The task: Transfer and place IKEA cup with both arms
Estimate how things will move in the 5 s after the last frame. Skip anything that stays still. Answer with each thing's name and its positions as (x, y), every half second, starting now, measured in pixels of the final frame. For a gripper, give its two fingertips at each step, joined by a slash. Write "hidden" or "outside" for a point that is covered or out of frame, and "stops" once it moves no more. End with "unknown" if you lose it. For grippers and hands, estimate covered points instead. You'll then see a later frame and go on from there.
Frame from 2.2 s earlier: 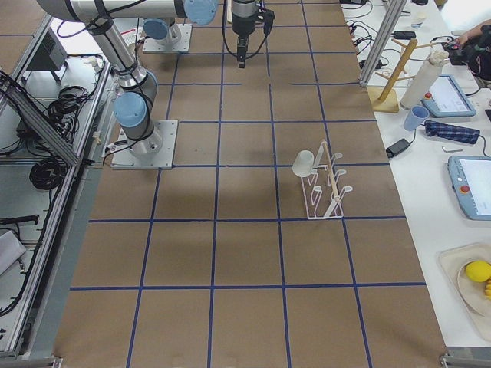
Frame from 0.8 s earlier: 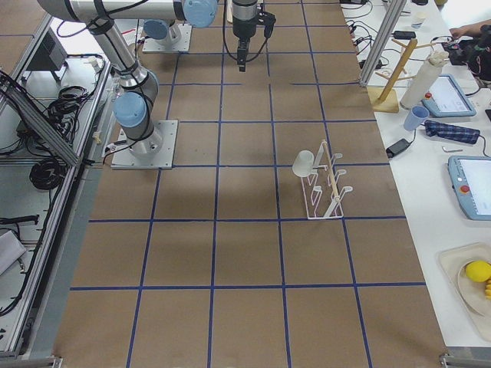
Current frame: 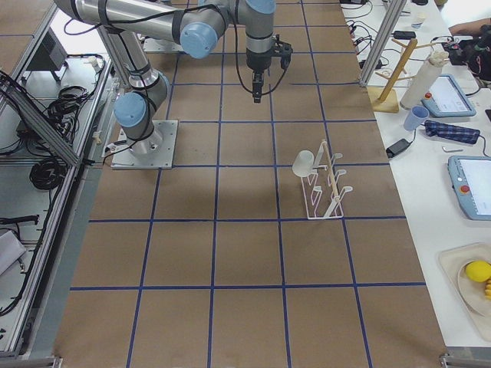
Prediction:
robot's right gripper: (259, 84)/(257, 101) (279, 114)/(280, 133) (292, 137)/(296, 156) (297, 143)/(302, 162) (299, 149)/(303, 168) (302, 149)/(306, 168) (302, 149)/(307, 168) (302, 151)/(306, 168) stops

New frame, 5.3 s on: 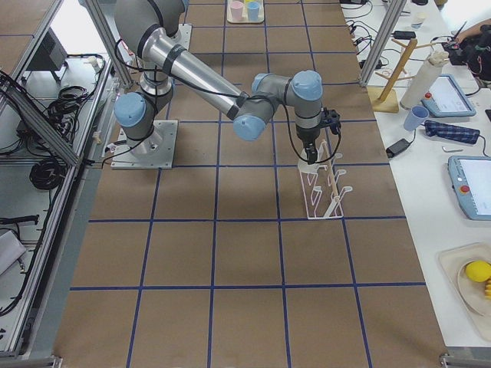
white IKEA cup: (308, 160) (306, 155) (298, 121) (288, 82) (282, 57) hidden hidden hidden hidden hidden hidden
robot's left gripper: outside outside (260, 1)/outside outside outside outside outside outside outside outside outside
robot's right gripper: (307, 150)/(311, 164) (304, 145)/(307, 158) (298, 127)/(302, 140) (287, 79)/(293, 92) (281, 27)/(284, 44) outside/(282, 12) outside/(280, 11) outside/(274, 9) outside/(268, 3) stops

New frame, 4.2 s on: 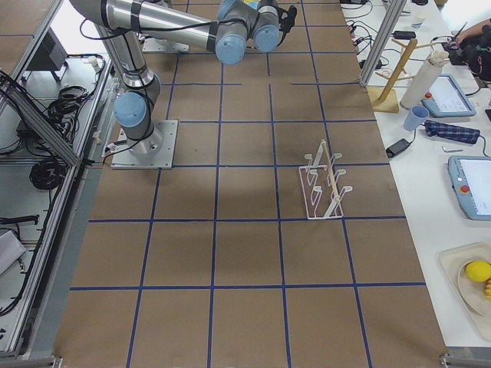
robot's left gripper: outside outside outside outside outside (274, 1)/(274, 1) outside outside outside outside outside
robot's right gripper: outside/(267, 3) outside/(266, 1) outside/(267, 2) outside/(268, 7) (283, 10)/(273, 33) (271, 39)/(263, 63) (261, 65)/(253, 85) (255, 64)/(248, 83) (249, 58)/(244, 74) (245, 53)/(241, 69) (241, 51)/(239, 67)

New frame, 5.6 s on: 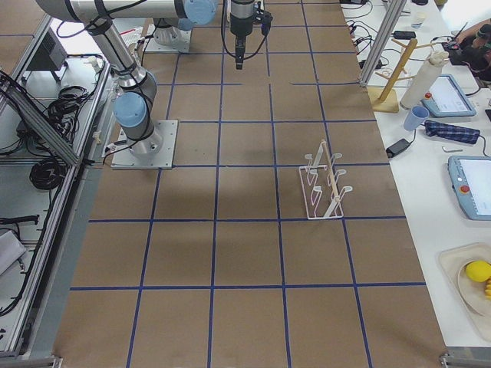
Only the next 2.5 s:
robot's left gripper: (234, 0)/(233, 0) outside outside outside outside outside

